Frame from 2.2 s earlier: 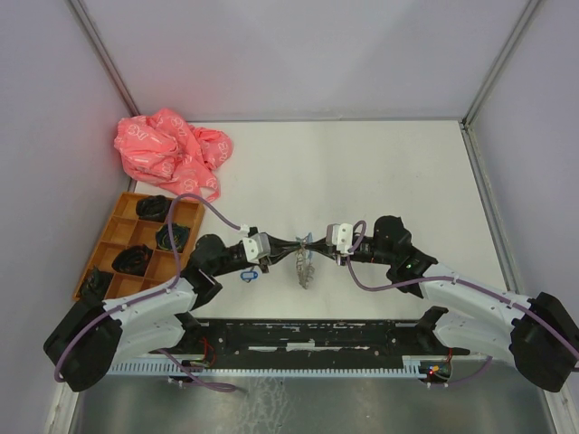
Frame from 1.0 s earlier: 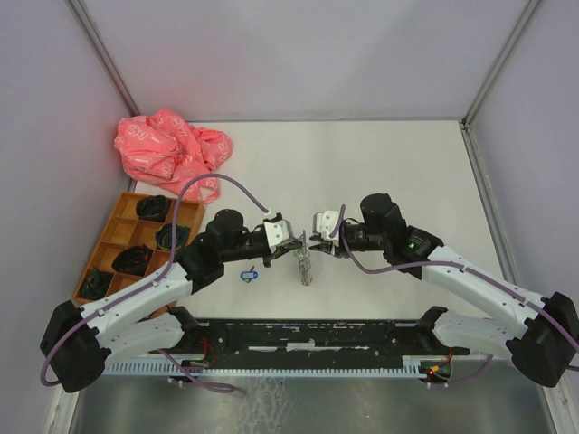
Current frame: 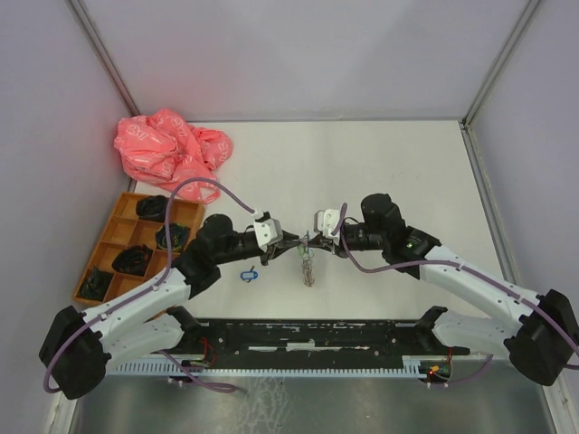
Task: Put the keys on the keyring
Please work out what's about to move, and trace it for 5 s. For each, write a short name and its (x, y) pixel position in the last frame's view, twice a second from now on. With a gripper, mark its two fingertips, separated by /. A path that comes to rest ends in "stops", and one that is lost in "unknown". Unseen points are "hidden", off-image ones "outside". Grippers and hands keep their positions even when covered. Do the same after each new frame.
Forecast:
robot's left gripper: (299, 237)/(300, 241) (300, 239)/(302, 248) (302, 242)/(303, 249) (301, 240)/(302, 247) (304, 240)/(304, 246) (306, 241)/(306, 241) (305, 242)/(305, 242) (307, 244)/(307, 244) (306, 246)/(306, 246) (307, 246)/(307, 246) (300, 239)/(302, 244)

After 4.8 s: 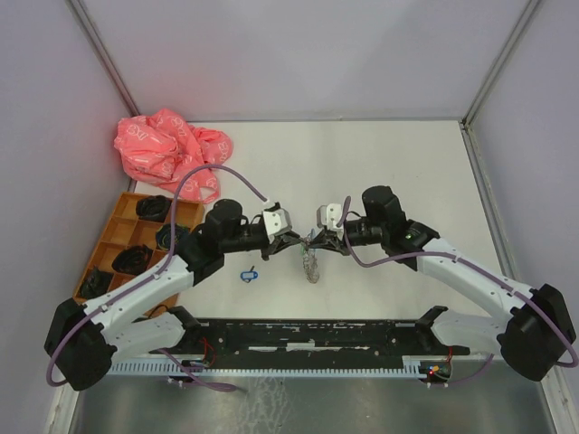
robot's right gripper: (309, 244)/(309, 244) (308, 243)/(308, 243) (307, 243)/(307, 243) (306, 242)/(306, 242) (307, 239)/(307, 239) (307, 239)/(307, 239) (307, 239)/(307, 239) (310, 241)/(310, 240) (321, 246)/(321, 234) (312, 245)/(311, 236) (306, 245)/(305, 237)

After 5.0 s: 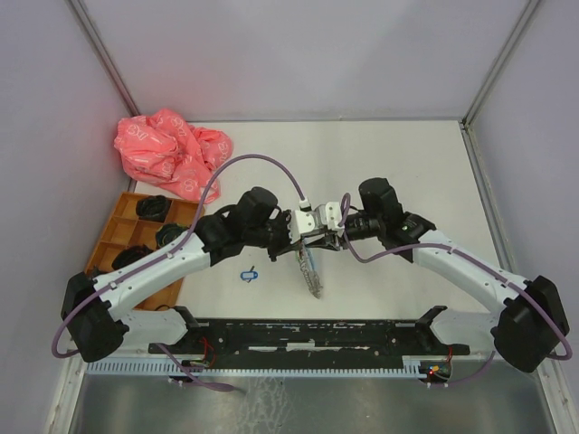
large keyring with blue handle: (309, 269) (311, 266) (312, 266) (312, 267) (312, 266) (310, 265) (310, 262) (307, 258) (311, 261) (312, 261) (306, 254)
key with blue tag: (308, 245) (307, 244) (307, 244) (308, 247) (309, 248) (308, 246) (304, 239) (304, 234) (303, 238) (307, 236) (301, 229)
robot's left gripper: (302, 247)/(302, 247) (304, 246)/(304, 246) (305, 246)/(305, 246) (306, 247)/(306, 247) (306, 247)/(306, 247) (304, 240)/(304, 244) (299, 233)/(301, 243) (303, 242)/(303, 246) (304, 247)/(304, 247) (306, 242)/(306, 245) (297, 237)/(299, 243)
robot's right gripper: (306, 245)/(305, 237) (313, 247)/(312, 238) (310, 247)/(309, 238) (307, 243)/(306, 238) (307, 246)/(307, 242) (307, 242)/(307, 242) (307, 241)/(307, 241) (306, 239)/(306, 239) (306, 242)/(306, 242) (304, 238)/(304, 238) (303, 232)/(303, 232)

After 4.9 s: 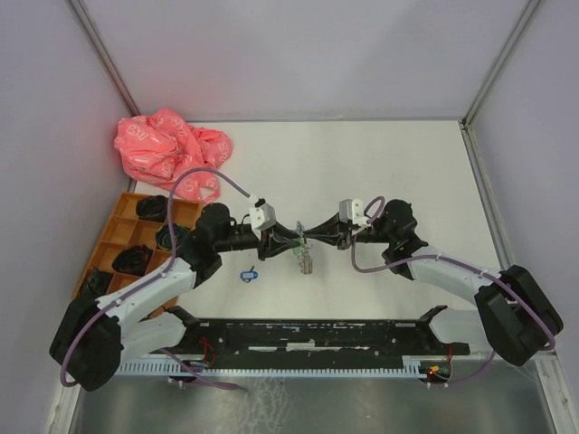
large keyring with blue handle: (305, 254) (311, 254) (309, 253) (305, 252) (303, 253) (305, 260) (306, 265) (308, 266) (308, 268) stops
key with green tag: (298, 248) (302, 240) (303, 242) (302, 245) (299, 244) (300, 249) (301, 252) (302, 252) (305, 252) (305, 253) (307, 256)
key with blue tag: (299, 230) (311, 226) (308, 226) (304, 227) (300, 230) (303, 242) (306, 250) (308, 251) (310, 251) (310, 249) (313, 253)
robot's left gripper: (298, 237)/(300, 243) (296, 231)/(298, 238) (301, 233)/(302, 236) (303, 235)/(303, 235) (304, 233)/(304, 233) (303, 243)/(303, 243) (304, 244)/(304, 244) (303, 241)/(304, 243) (299, 238)/(301, 245) (302, 245)/(303, 249) (305, 250)/(305, 250)
robot's right gripper: (303, 233)/(303, 233) (304, 230)/(304, 230) (304, 230)/(304, 230) (304, 232)/(304, 232) (315, 239)/(315, 229) (313, 244)/(312, 234) (307, 246)/(306, 239) (307, 242)/(307, 242) stops

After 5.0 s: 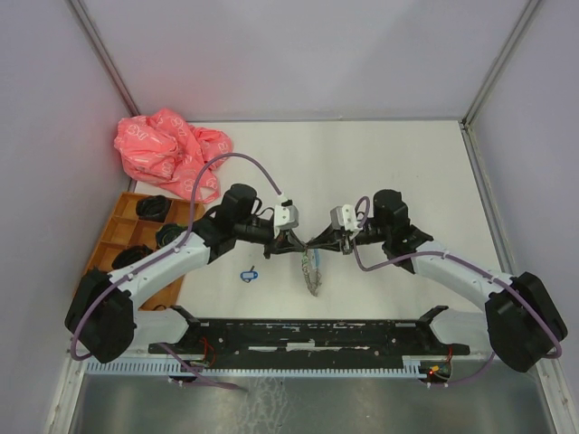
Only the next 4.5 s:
large keyring with blue handle: (311, 270) (310, 261) (304, 252) (313, 249) (318, 250) (340, 252) (350, 251) stops
key with green tag: (307, 256) (307, 252) (299, 247) (299, 235) (316, 237) (345, 231) (357, 219) stops
key with blue tag: (313, 253) (306, 237) (299, 229) (299, 226) (314, 229) (349, 235) (371, 237) stops
robot's left gripper: (305, 250)/(305, 250) (306, 248)/(306, 249) (301, 236)/(302, 241) (292, 230)/(296, 240) (285, 221)/(293, 232) (261, 220)/(279, 229) (234, 226)/(258, 226) (214, 219)/(240, 216) (185, 217)/(212, 217) unknown
robot's right gripper: (306, 245)/(306, 245) (303, 241)/(303, 241) (300, 232)/(300, 232) (303, 227)/(303, 227) (310, 225)/(310, 225) (338, 215)/(338, 215) (361, 215)/(369, 215) (376, 193)/(408, 195) (404, 215)/(439, 214) unknown

